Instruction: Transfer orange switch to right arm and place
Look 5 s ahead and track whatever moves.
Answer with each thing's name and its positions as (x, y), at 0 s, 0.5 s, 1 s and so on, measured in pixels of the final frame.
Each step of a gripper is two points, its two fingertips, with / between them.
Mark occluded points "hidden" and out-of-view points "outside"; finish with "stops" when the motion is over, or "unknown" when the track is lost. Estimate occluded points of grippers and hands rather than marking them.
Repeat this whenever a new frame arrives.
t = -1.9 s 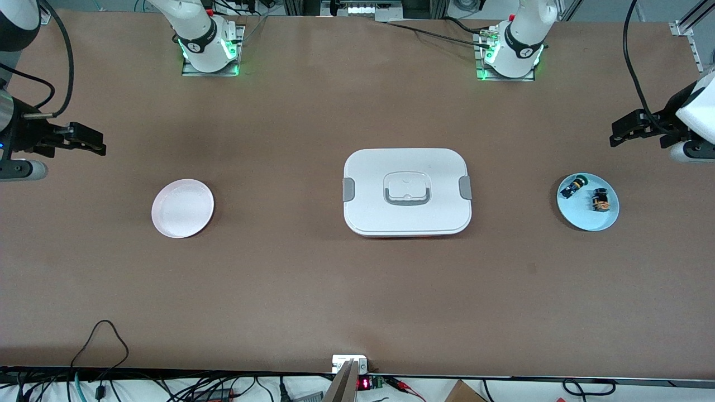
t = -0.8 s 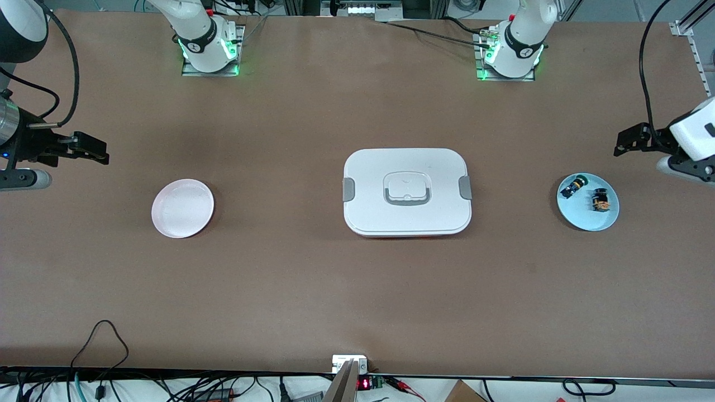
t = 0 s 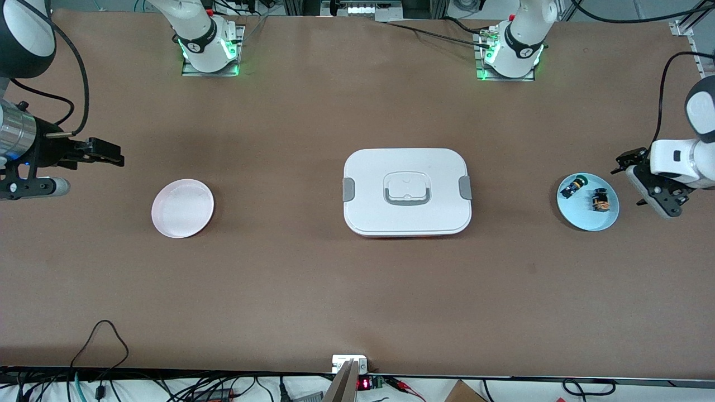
orange and black switch: (601, 200) (601, 200) (601, 200) (601, 200) (601, 200) (601, 200) (601, 200) (594, 200) (573, 200) (552, 201) (501, 189)
robot's left gripper: (615, 173)/(638, 202) (612, 181)/(621, 213) (612, 188)/(615, 218) (616, 188)/(618, 217) (610, 187)/(611, 215) (605, 184)/(606, 212) (604, 186)/(604, 213) (601, 190)/(602, 211) (591, 194)/(595, 216) (554, 196)/(559, 219) (507, 177)/(505, 203)
robot's right gripper: (78, 165)/(121, 162) (85, 166)/(126, 164) (77, 163)/(117, 162) (109, 160)/(143, 158) (139, 163)/(163, 159) (177, 169)/(192, 165) (196, 170)/(209, 166) (210, 166)/(219, 163) (238, 164)/(240, 161) (273, 167)/(272, 165) (292, 167)/(291, 165)

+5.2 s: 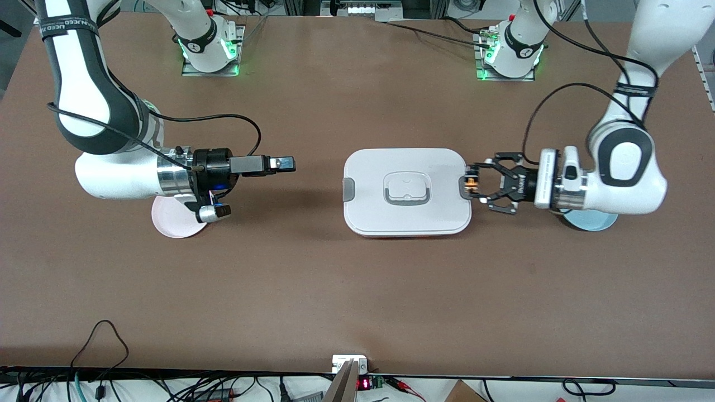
orange and black switch: (473, 181) (389, 160) (350, 151) (326, 145) (322, 145) stops
robot's left gripper: (471, 166)/(467, 193) (386, 146)/(383, 177) (340, 132)/(339, 165) (325, 131)/(327, 164) stops
robot's right gripper: (296, 166)/(295, 163) (308, 166)/(307, 164) (317, 166)/(317, 164) (329, 163)/(330, 163) (327, 165)/(328, 168) (328, 164)/(326, 172) (327, 164)/(326, 173) (321, 160)/(318, 169) (325, 156)/(323, 165) (328, 156)/(327, 160) (328, 156)/(327, 160)

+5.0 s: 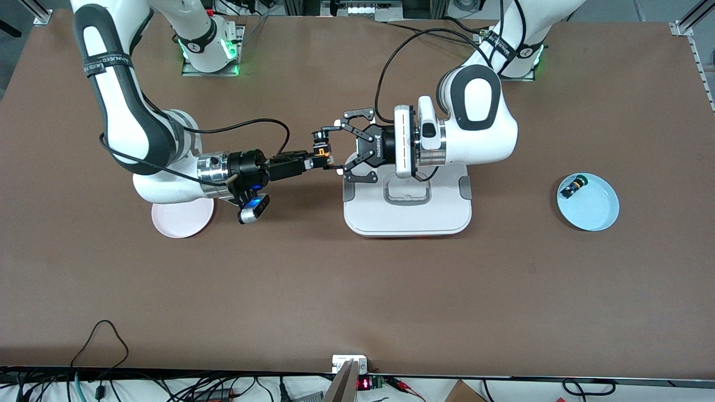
orange and black switch: (322, 148) (320, 147) (318, 146) (302, 154) (277, 162) (243, 168) (208, 182) (185, 194) (185, 198) (182, 200) (183, 204)
robot's left gripper: (322, 132)/(324, 166) (324, 129)/(327, 170) (379, 162)/(384, 206) (470, 204)/(483, 242) (552, 227)/(575, 260) (598, 219)/(628, 248) (605, 195)/(643, 215) (614, 163)/(657, 170) (622, 153)/(665, 154) (621, 149)/(665, 148) (618, 149)/(662, 147)
robot's right gripper: (328, 156)/(327, 160) (329, 154)/(327, 158) (327, 154)/(325, 158) (307, 166)/(306, 169) (283, 170)/(287, 169) (241, 176)/(249, 171) (207, 193)/(217, 185) (183, 212)/(192, 201) stops

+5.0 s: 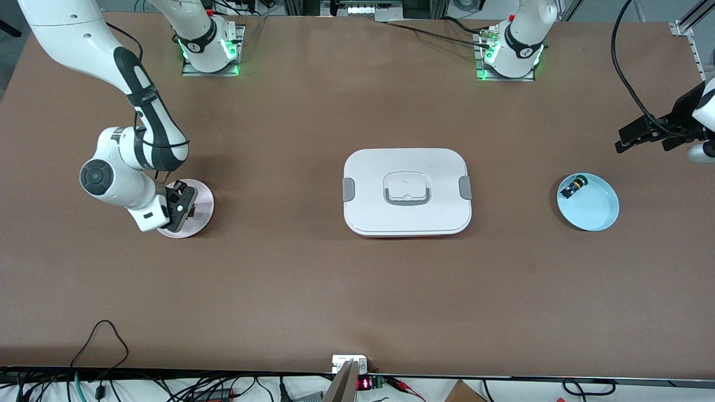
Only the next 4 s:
robot's right gripper: (183, 217)/(189, 206) (178, 220)/(190, 197) (156, 219)/(181, 198) (151, 200)/(179, 187) (110, 167)/(146, 165) (46, 167)/(93, 169) (31, 153)/(73, 157) (36, 138)/(78, 142) (25, 127)/(68, 132)

